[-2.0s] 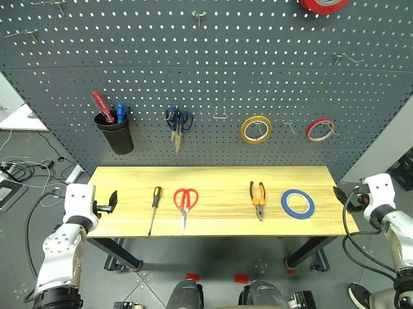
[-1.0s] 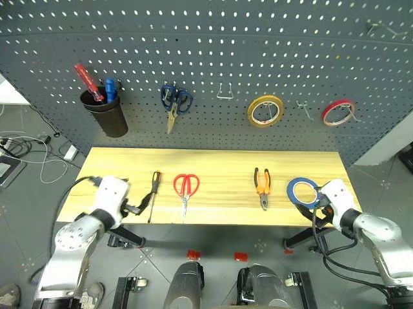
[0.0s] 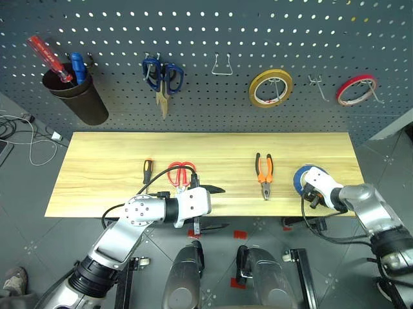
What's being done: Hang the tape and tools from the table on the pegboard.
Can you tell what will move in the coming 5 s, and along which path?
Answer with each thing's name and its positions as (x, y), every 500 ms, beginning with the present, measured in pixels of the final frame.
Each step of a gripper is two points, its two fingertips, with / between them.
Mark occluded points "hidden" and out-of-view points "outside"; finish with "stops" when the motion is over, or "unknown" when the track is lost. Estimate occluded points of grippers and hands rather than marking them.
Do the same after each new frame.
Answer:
blue tape roll: (312, 182) (317, 129) (316, 94) (302, 96) (307, 98) (302, 93) (304, 93) (306, 94) (307, 95) (309, 96) (310, 97)
orange-handled pliers: (265, 176) (261, 175) (259, 174) (259, 174) (259, 173) (257, 173) (257, 153) (210, 64) (195, 29) (207, 42) (219, 54)
black and orange screwdriver: (146, 182) (142, 184) (140, 185) (140, 185) (141, 184) (138, 185) (138, 185) (140, 184) (141, 184) stops
left gripper: (230, 224)/(226, 191) (240, 179)/(227, 150) (241, 159)/(224, 132) (216, 191)/(206, 163) (196, 218)/(192, 188) (198, 219)/(195, 188) (199, 195)/(185, 170) (187, 158)/(165, 140) (183, 142)/(157, 130) (182, 160)/(157, 152) (181, 177)/(156, 175)
right gripper: (308, 198)/(311, 192) (301, 150)/(306, 142) (290, 126)/(300, 117) (261, 167)/(284, 155) (247, 174)/(271, 173) (252, 176)/(262, 175) (254, 162)/(261, 160) (207, 82)/(218, 78) (191, 59)/(205, 54) (202, 89)/(221, 85) (212, 120)/(237, 117)

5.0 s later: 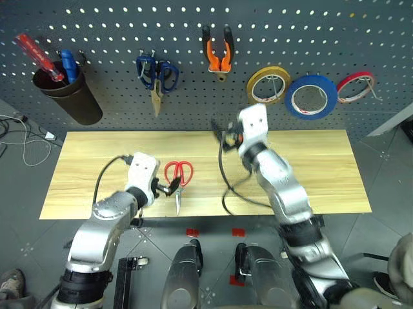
red-handled scissors: (178, 183) (179, 182) (181, 182) (179, 183) (188, 162) (188, 162) (187, 162) (188, 162) (176, 161) (138, 116) (159, 97)
left gripper: (181, 177)/(156, 175) (187, 201)/(163, 198) (181, 191)/(170, 189) (180, 192)/(171, 191) (149, 160)/(143, 160) (176, 167)/(156, 165) (184, 176)/(167, 171) (182, 175)/(174, 171) (169, 176)/(165, 174) (132, 138)/(127, 136) (152, 118)/(146, 117)
right gripper: (212, 120)/(237, 117) (200, 196)/(217, 172) (208, 195)/(225, 172) (213, 185)/(230, 160) (216, 164)/(239, 138) (208, 182)/(226, 154) (206, 194)/(221, 165) (212, 193)/(227, 166) (219, 156)/(243, 132) (217, 147)/(245, 121) (214, 141)/(241, 115)

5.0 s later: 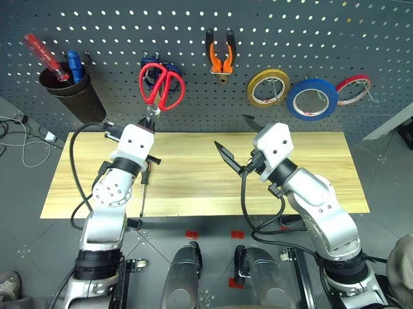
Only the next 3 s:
blue tape roll: (312, 100) (307, 99) (308, 100) (306, 100) (307, 104) stops
orange-handled pliers: (221, 57) (217, 57) (218, 57) (216, 58) (220, 63) (222, 65) (223, 65)
black and orange screwdriver: (145, 183) (142, 184) (143, 184) (134, 177) (97, 134) (52, 58) (51, 61)
left gripper: (152, 118)/(146, 117) (149, 164)/(125, 163) (149, 180)/(128, 179) (136, 174)/(129, 173) (99, 130)/(92, 129) (52, 48)/(44, 48) (47, 34)/(19, 30)
right gripper: (214, 141)/(241, 115) (206, 171)/(228, 147) (193, 182)/(212, 156) (195, 183)/(212, 154) (195, 168)/(216, 139) (185, 155)/(208, 123) (182, 143)/(206, 112)

